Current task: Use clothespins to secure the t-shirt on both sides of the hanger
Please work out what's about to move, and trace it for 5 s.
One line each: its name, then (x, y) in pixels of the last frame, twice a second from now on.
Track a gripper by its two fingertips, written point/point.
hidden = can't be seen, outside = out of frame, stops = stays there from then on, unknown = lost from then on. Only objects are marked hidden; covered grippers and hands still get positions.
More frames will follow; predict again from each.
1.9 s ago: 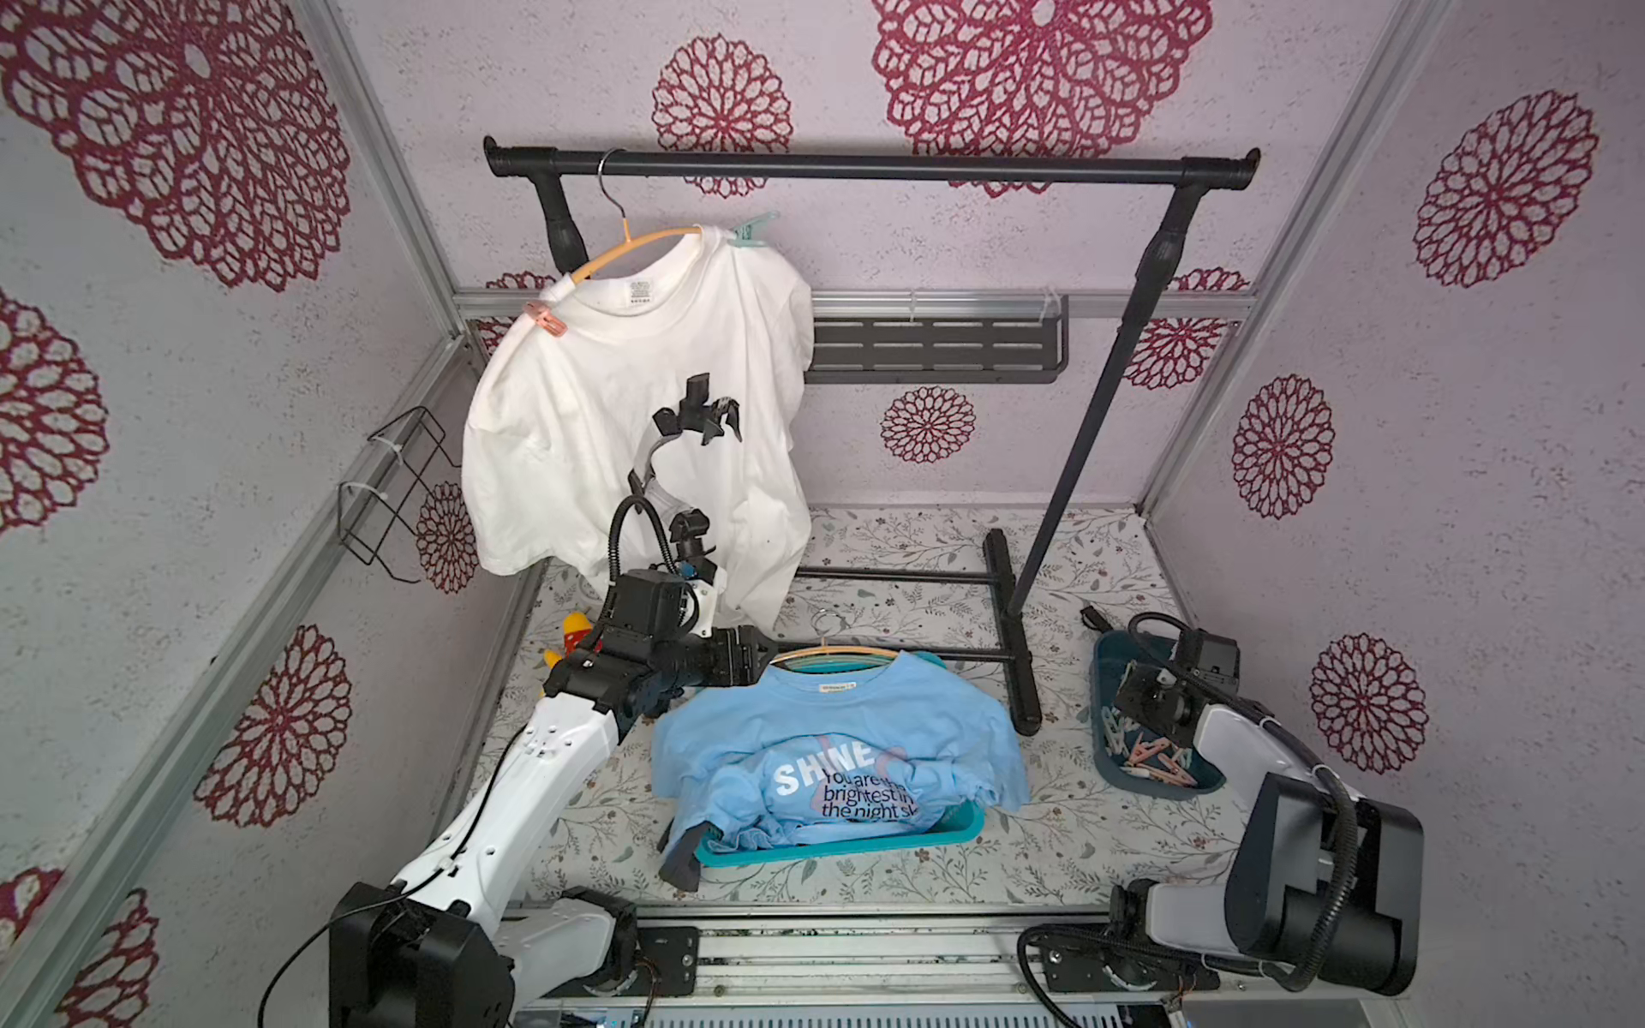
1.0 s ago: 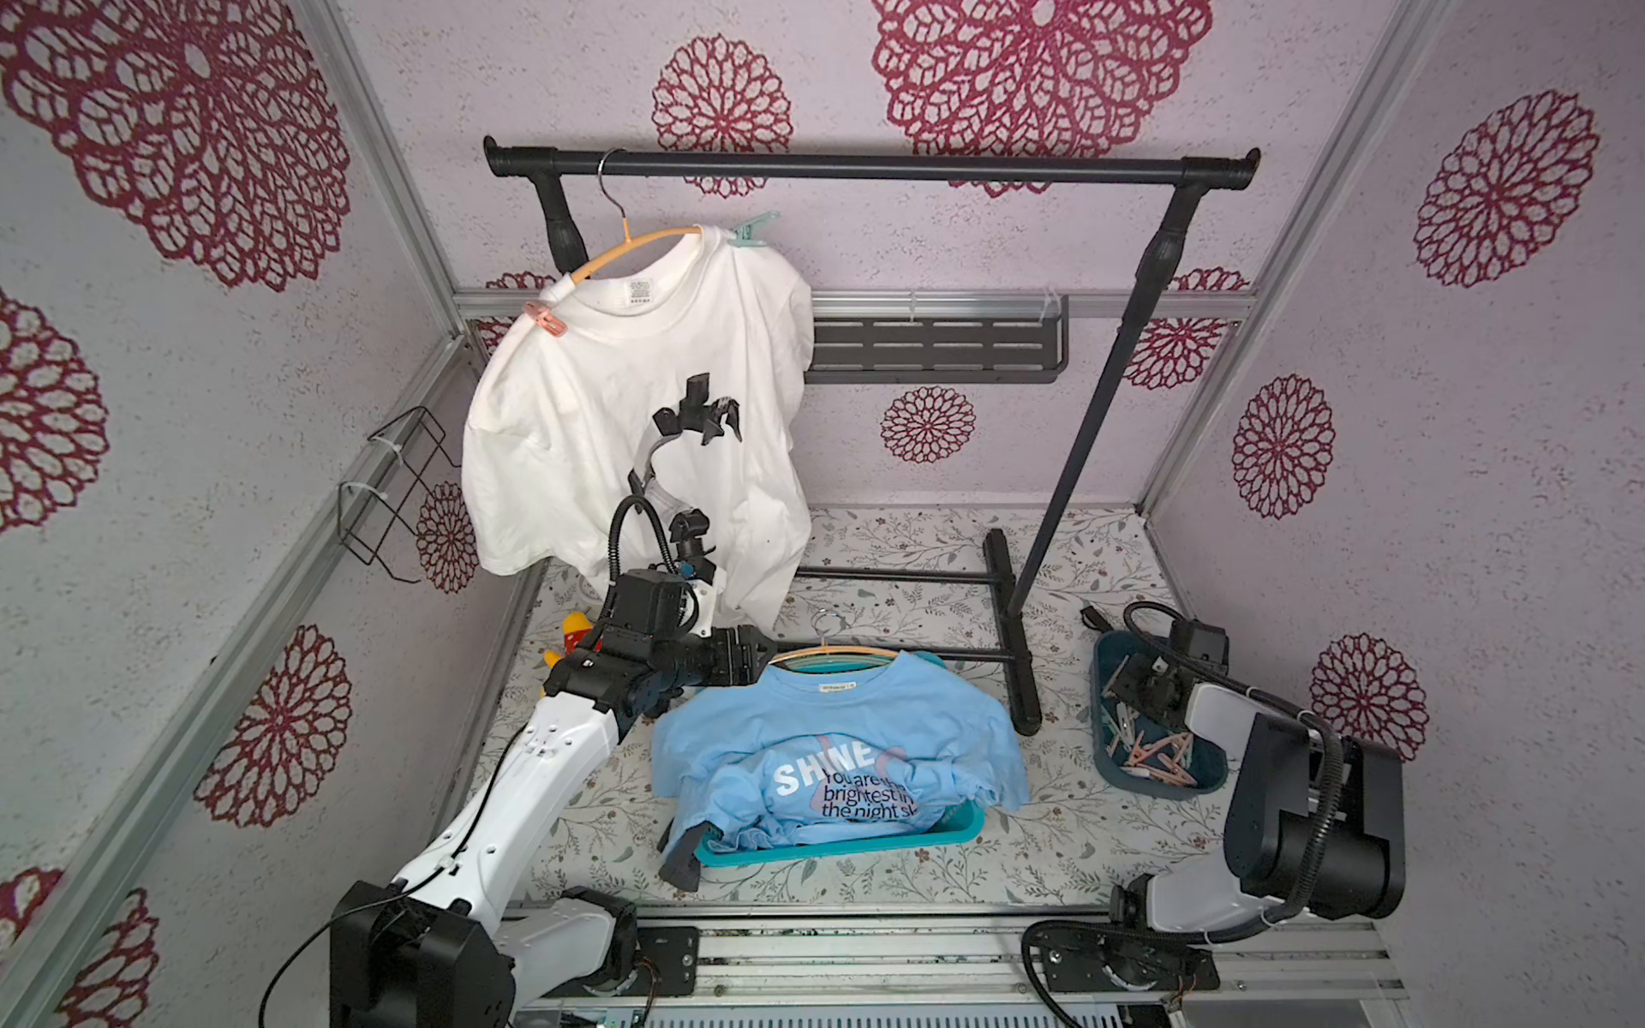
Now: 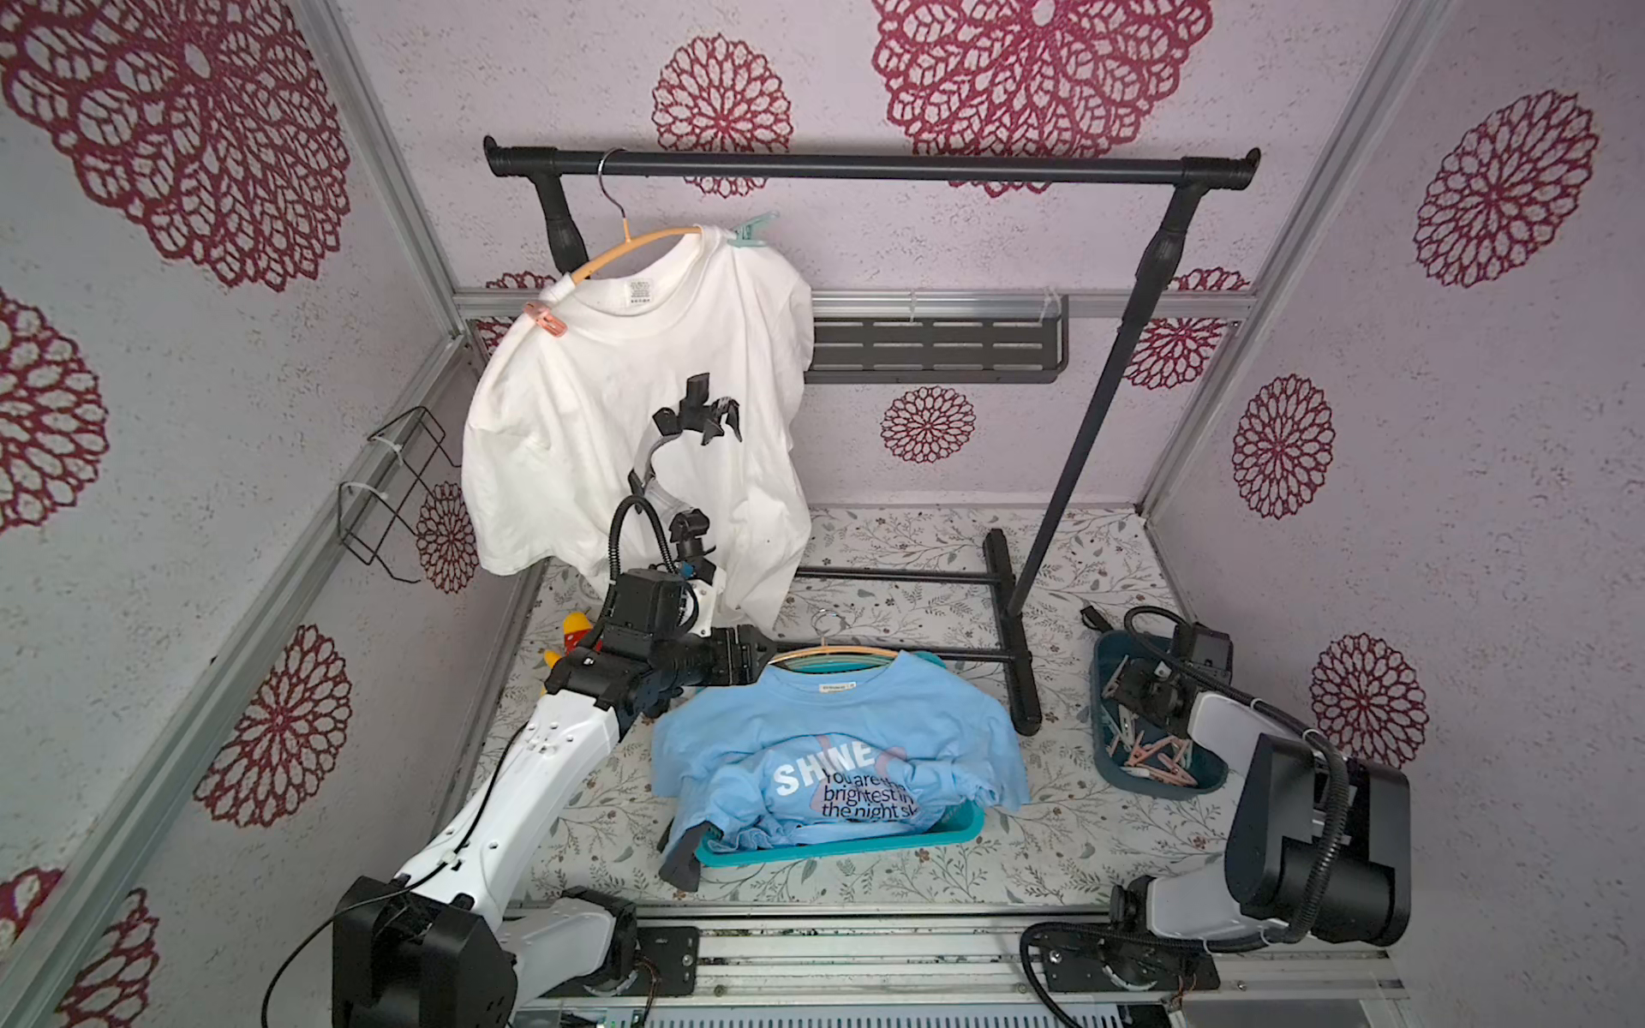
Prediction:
cream clothespin: (1139, 720) (1139, 720) (1132, 717) (1127, 711) (1123, 689) (1126, 676) (1141, 680) (1148, 677) (1072, 623) (977, 596) (940, 592)
robot's left gripper: (730, 651)/(773, 649) (730, 651)/(773, 649) (730, 651)/(773, 649) (728, 650)/(772, 648) (730, 650)/(774, 648) (731, 648)/(774, 646) (731, 648)/(774, 646) (728, 647)/(772, 645) (773, 651)/(826, 664) (869, 642)/(919, 671) (915, 632)/(949, 662)
robot's right gripper: (1136, 691)/(1143, 696) (1132, 696)/(1142, 702) (1138, 698)/(1140, 699) (1144, 688)/(1145, 689) (1119, 673)/(1119, 674) (1128, 682)/(1128, 683) (1134, 708)/(1135, 710) (1152, 684)/(1153, 686) (1085, 615)/(1087, 615) (963, 615)/(964, 615) (935, 604)/(936, 604)

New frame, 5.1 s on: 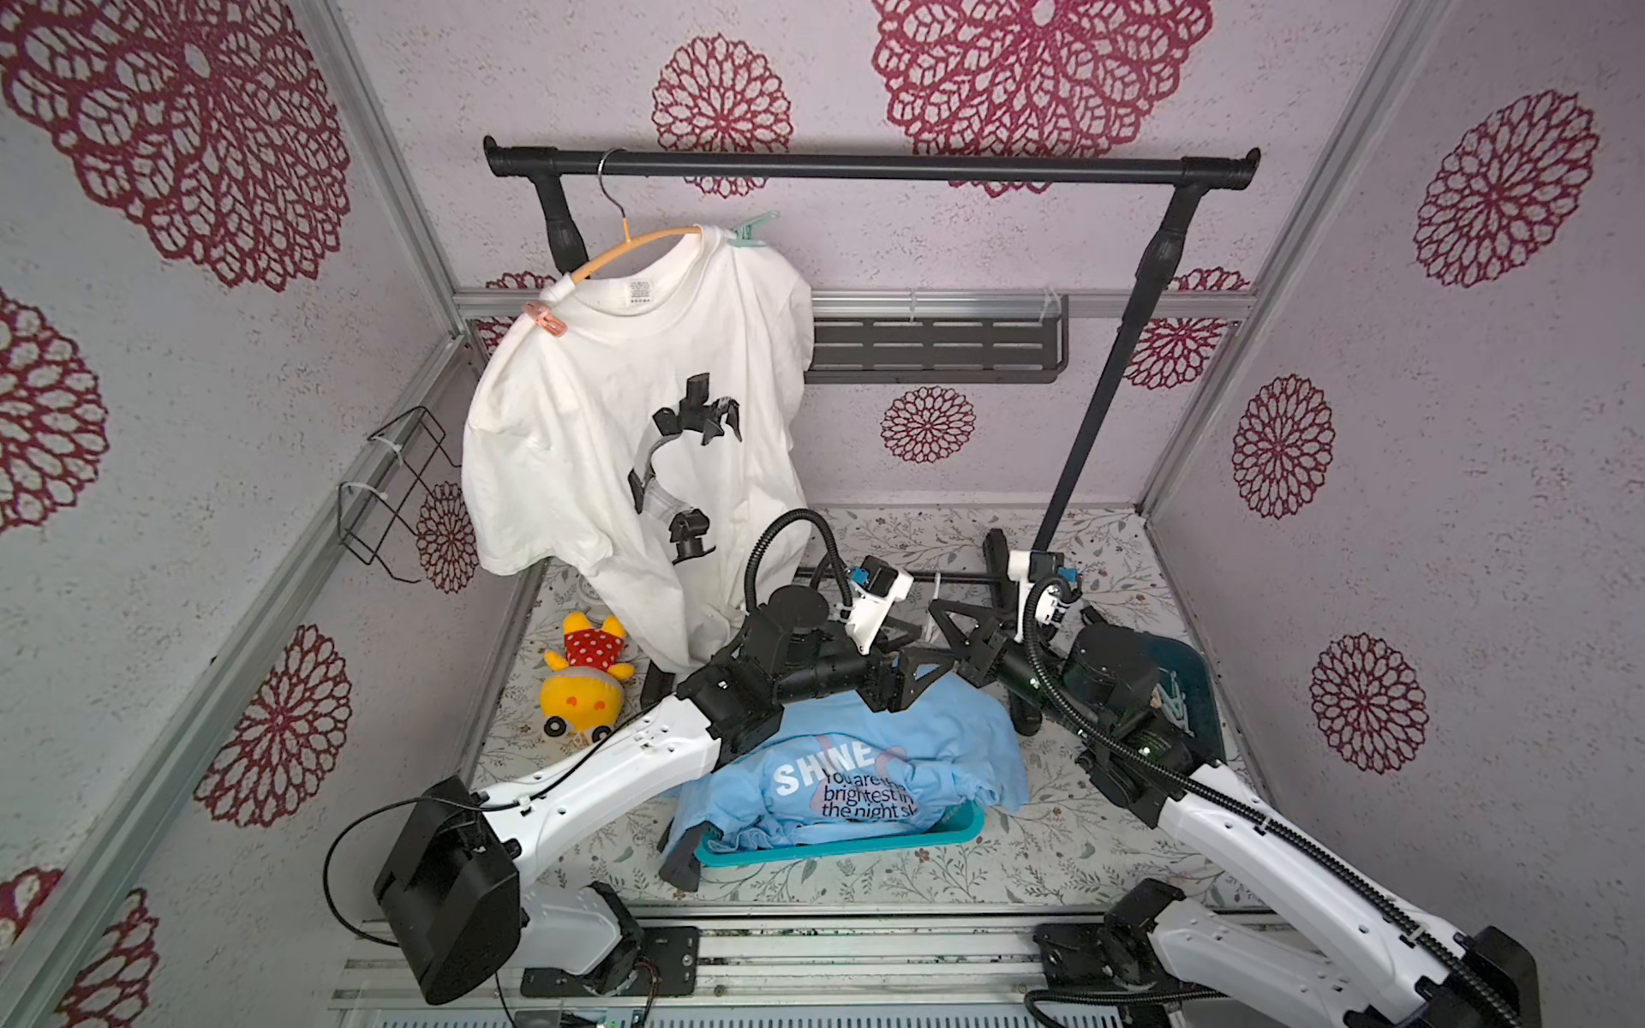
cream clothespin: (936, 591) (936, 599) (936, 599) (934, 620) (912, 633) (897, 622) (894, 619) (894, 619) (894, 620) (894, 622) (907, 633)
robot's left gripper: (920, 632)/(950, 660) (931, 636)/(949, 654) (934, 639)/(940, 645) (858, 630)/(866, 638) (857, 620)/(864, 630) (864, 627)/(871, 637) (866, 628)/(873, 638) (865, 627)/(872, 637) (866, 629)/(872, 639) (864, 631)/(871, 642) (842, 614)/(880, 671)
robot's right gripper: (932, 605)/(933, 605) (932, 613)/(933, 613) (933, 614)/(934, 614) (932, 623)/(974, 628) (904, 636)/(934, 634) (888, 621)/(911, 620) (879, 616)/(897, 617) (880, 610)/(892, 612) (880, 610)/(891, 612) (881, 613)/(890, 614) (902, 627)/(911, 628)

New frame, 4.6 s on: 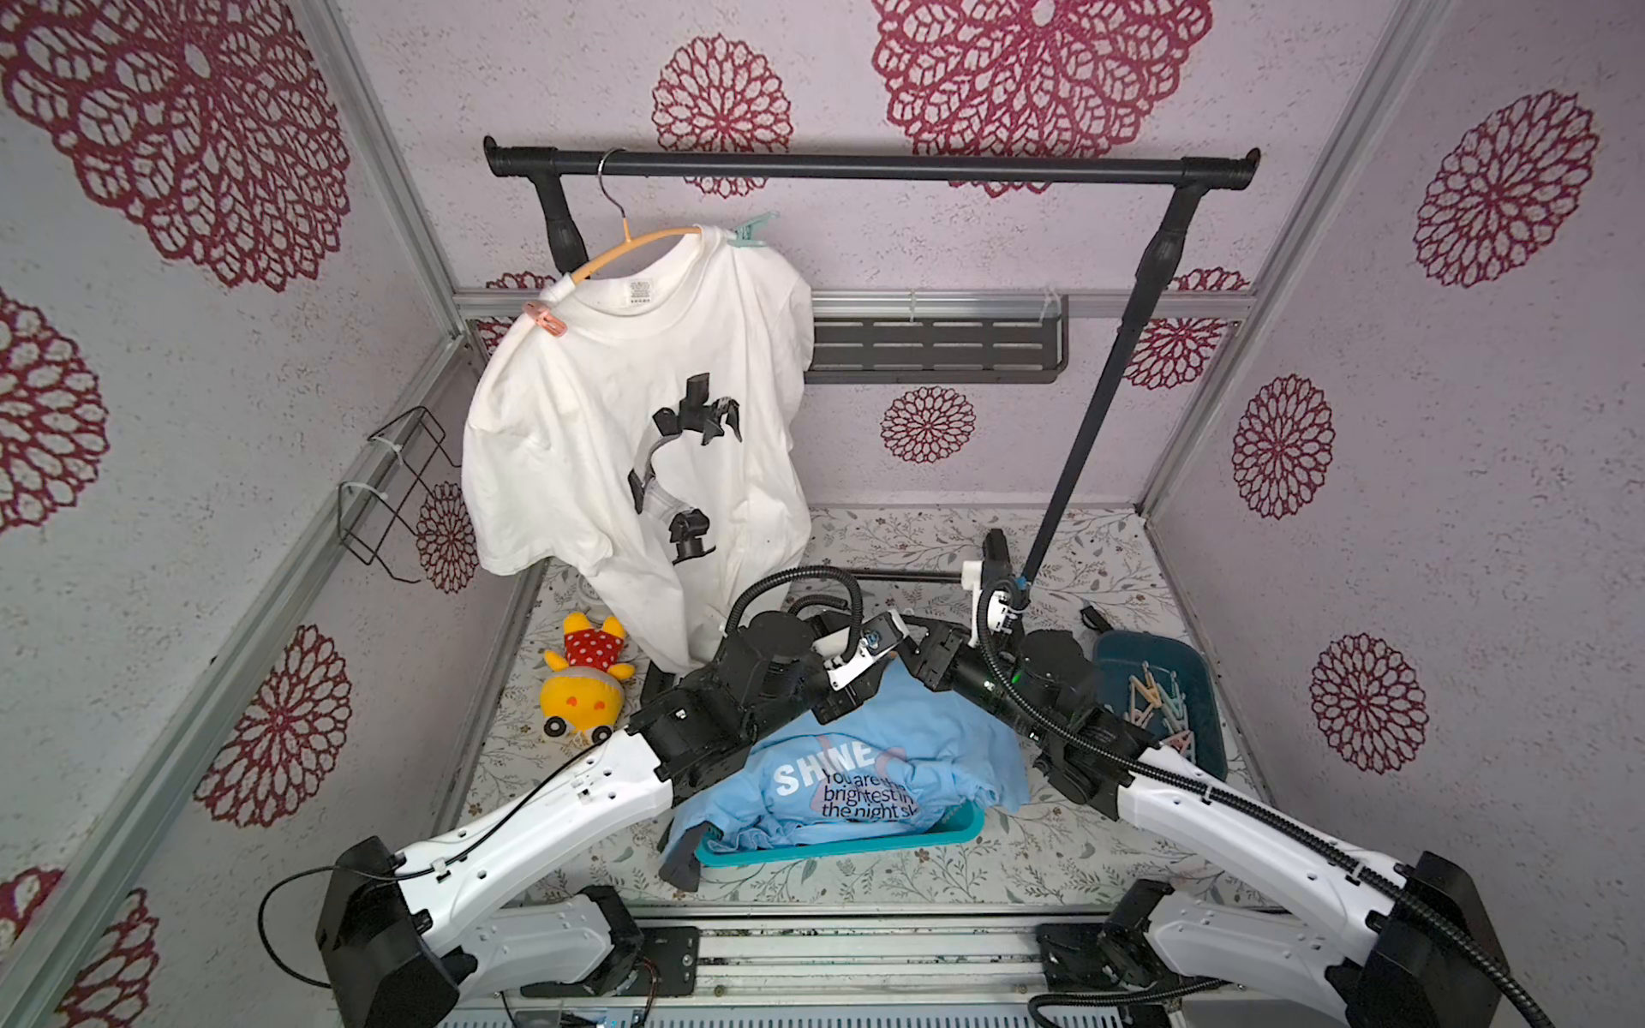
light orange hanger: hidden hidden hidden (835, 660) (835, 660) (835, 660) (835, 659) (835, 657) (832, 649) (828, 624) (828, 614)
cream clothespin: (894, 627) (912, 636) (930, 644) (949, 654) (972, 665) (981, 674) (977, 678) (977, 678) (976, 677) (971, 654) (967, 605)
robot's left gripper: (860, 620)/(884, 660) (829, 617)/(869, 673) (809, 622)/(854, 655) (768, 624)/(809, 655) (788, 634)/(806, 660) (788, 637)/(800, 658) (794, 646)/(801, 656) (797, 647)/(802, 655) (792, 640)/(795, 644) (785, 604)/(787, 608) (784, 594)/(785, 598)
robot's right gripper: (883, 617)/(892, 619) (910, 626)/(919, 628) (929, 626)/(937, 628) (964, 635)/(972, 637) (987, 651)/(995, 651) (993, 659)/(1001, 660) (989, 663)/(996, 664) (987, 664)/(994, 664) (988, 664)/(996, 664) (976, 642)/(985, 640) (978, 586)/(985, 580)

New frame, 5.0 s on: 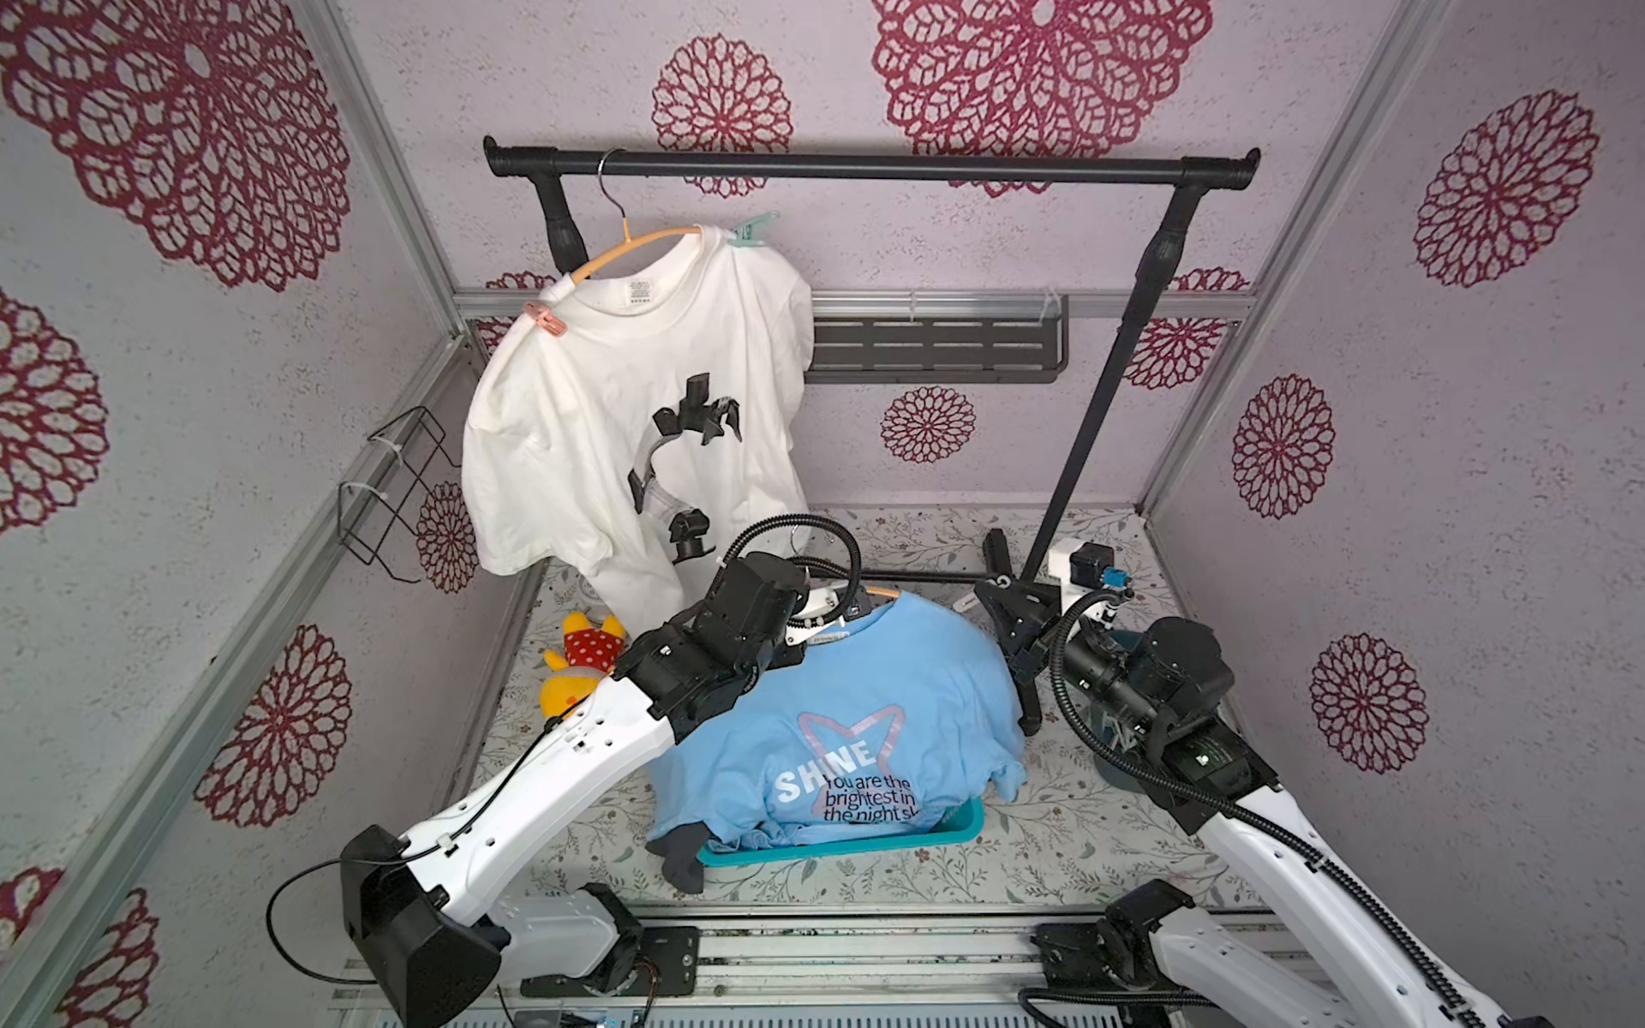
cream clothespin: (966, 604) (967, 620) (968, 636) (967, 650) (962, 661) (949, 669) (944, 665) (946, 658) (952, 652) stops
robot's right gripper: (978, 585)/(986, 579) (969, 616)/(974, 606) (980, 620)/(985, 611) (974, 636)/(978, 627) (971, 650)/(975, 641) (954, 659)/(958, 650) (948, 657)/(953, 649) (950, 648)/(956, 640) (949, 650)/(954, 643) (948, 659)/(962, 638) (947, 678)/(977, 632)

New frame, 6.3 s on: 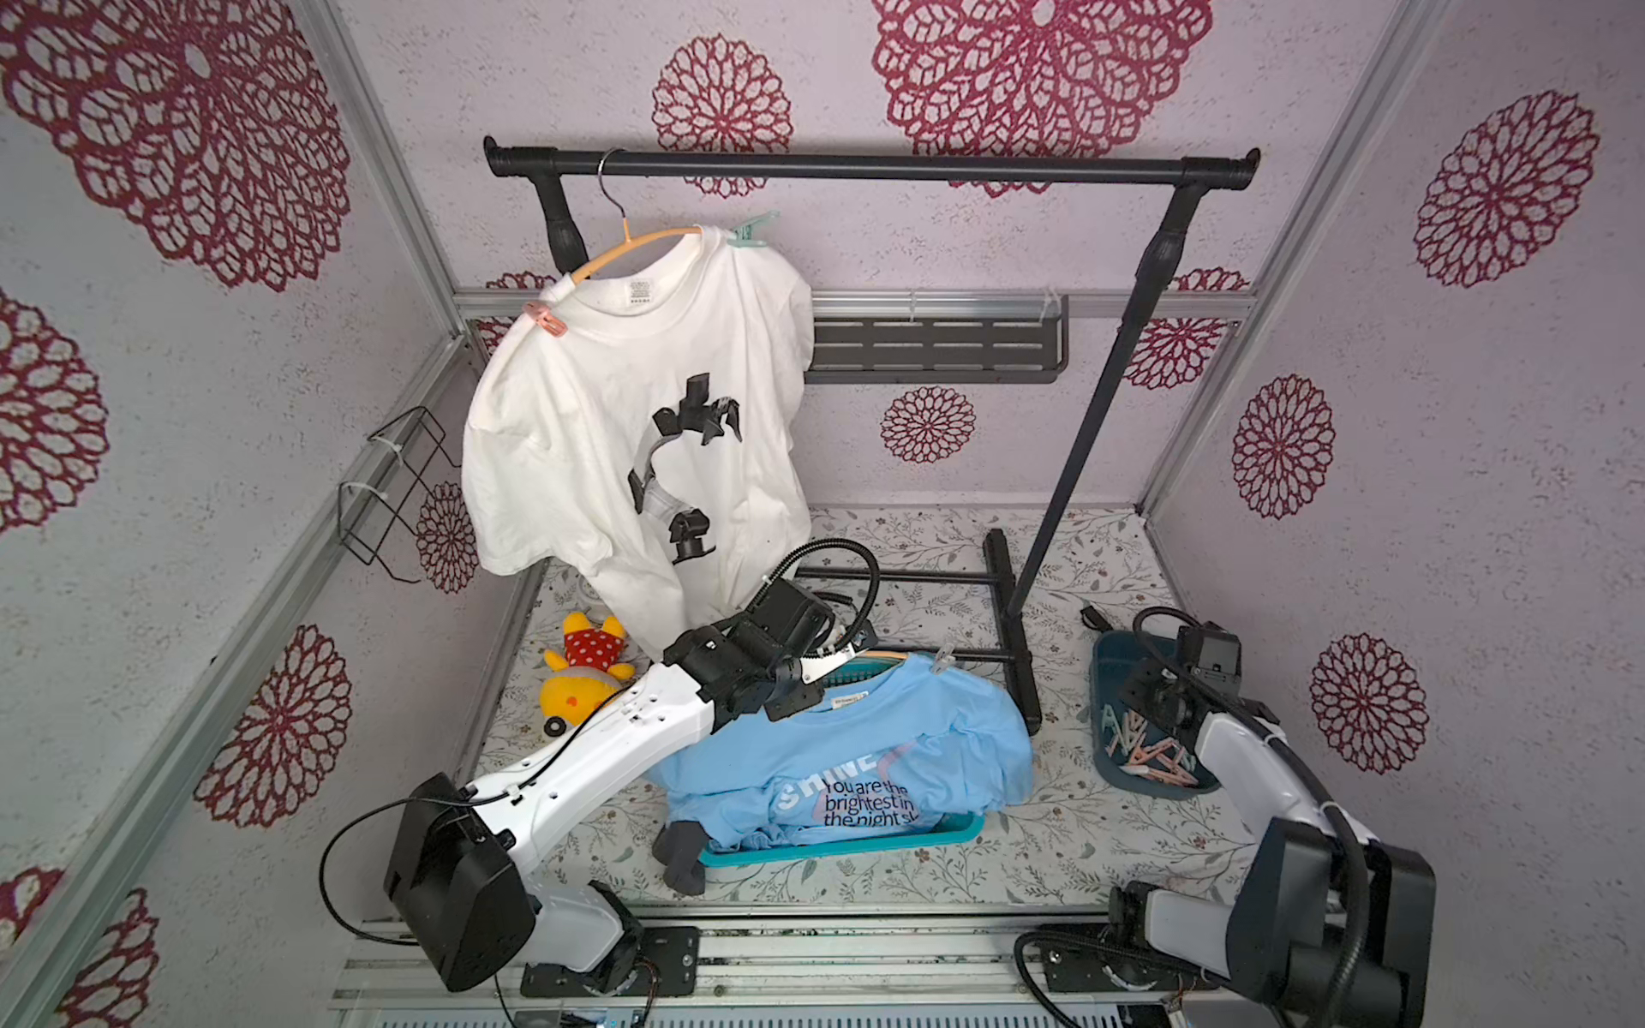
grey clothespin: (1134, 704) (1134, 704) (1134, 704) (1129, 701) (1131, 685) (1117, 644) (1064, 598) (1025, 589) (1007, 600) (1001, 619) (996, 639)
robot's left gripper: (799, 664)/(800, 667) (794, 667)/(795, 670) (791, 654)/(808, 684) (786, 624)/(811, 657) (759, 581)/(797, 616) (724, 552)/(793, 599) (884, 623)/(924, 663) (974, 618)/(1013, 652) (986, 604)/(1015, 625) (993, 608)/(1003, 617) (934, 612)/(941, 623)
robot's right gripper: (1130, 683)/(1157, 701) (1132, 683)/(1148, 691) (1129, 689)/(1143, 695) (1128, 695)/(1137, 699) (1133, 693)/(1135, 694) (1149, 646)/(1151, 647) (1068, 601)/(1070, 601) (1019, 588)/(1021, 587) (1004, 587)/(1006, 586) (1004, 586)/(1007, 585) (993, 636)/(1026, 626)

